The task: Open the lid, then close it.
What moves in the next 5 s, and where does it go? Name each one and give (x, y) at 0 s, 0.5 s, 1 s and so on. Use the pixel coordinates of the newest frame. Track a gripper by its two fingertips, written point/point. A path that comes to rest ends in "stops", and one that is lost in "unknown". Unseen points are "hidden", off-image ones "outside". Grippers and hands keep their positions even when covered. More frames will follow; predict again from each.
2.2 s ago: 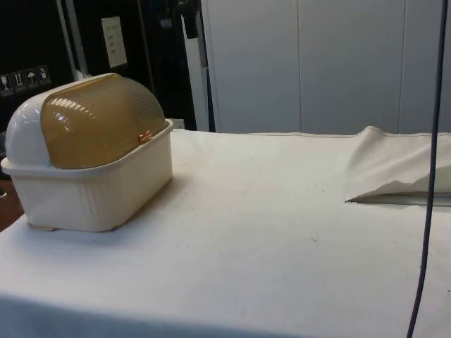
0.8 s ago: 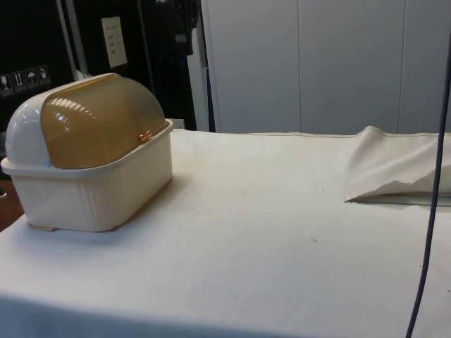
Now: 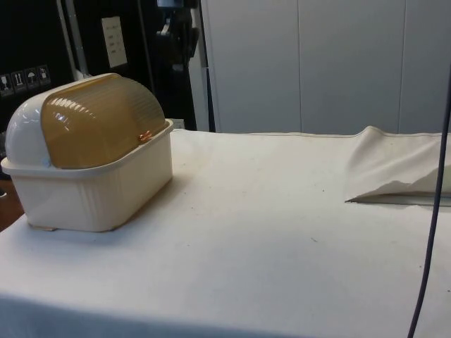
translucent bread box lid: (101, 122) (101, 122) (101, 122) (101, 122) (101, 122) (101, 122) (101, 122) (101, 122) (100, 121) (97, 119) (93, 116)
black robot gripper: (177, 71)/(181, 70) (175, 92)/(179, 91) (174, 113)/(178, 112) (172, 131)/(175, 130) (167, 135)/(170, 134) (162, 140)/(166, 138) (158, 142)/(162, 141) (156, 142)/(161, 140) (153, 140)/(157, 138) (149, 134)/(153, 133) (143, 123)/(147, 122)

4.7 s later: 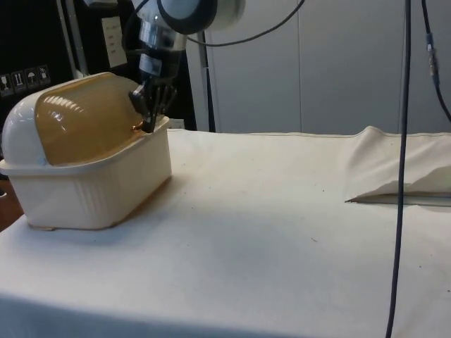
translucent bread box lid: (95, 118) (92, 115) (87, 111) (80, 111) (77, 113) (75, 114) (75, 114) (75, 114) (75, 114) (79, 113) (83, 112)
black robot gripper: (147, 132)/(151, 130) (141, 118)/(145, 116) (128, 104)/(132, 102) (109, 90)/(113, 89) (100, 77)/(105, 75) (91, 66)/(95, 65) (80, 64)/(84, 62) (79, 71)/(83, 70) (81, 77)/(85, 75) (87, 81)/(91, 80) (95, 86)/(99, 85)

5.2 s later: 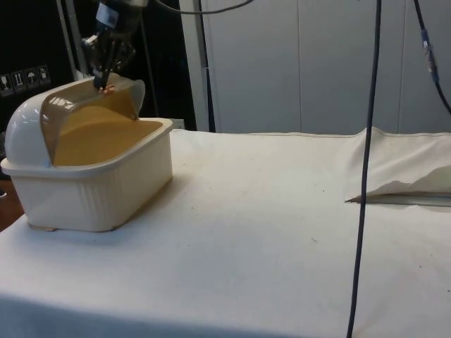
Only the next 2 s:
translucent bread box lid: (85, 111) (89, 114) (101, 122) stops
black robot gripper: (98, 88)/(102, 87) (113, 99)/(117, 97) (128, 111)/(133, 110) (141, 101)/(145, 99) (154, 90)/(158, 89)

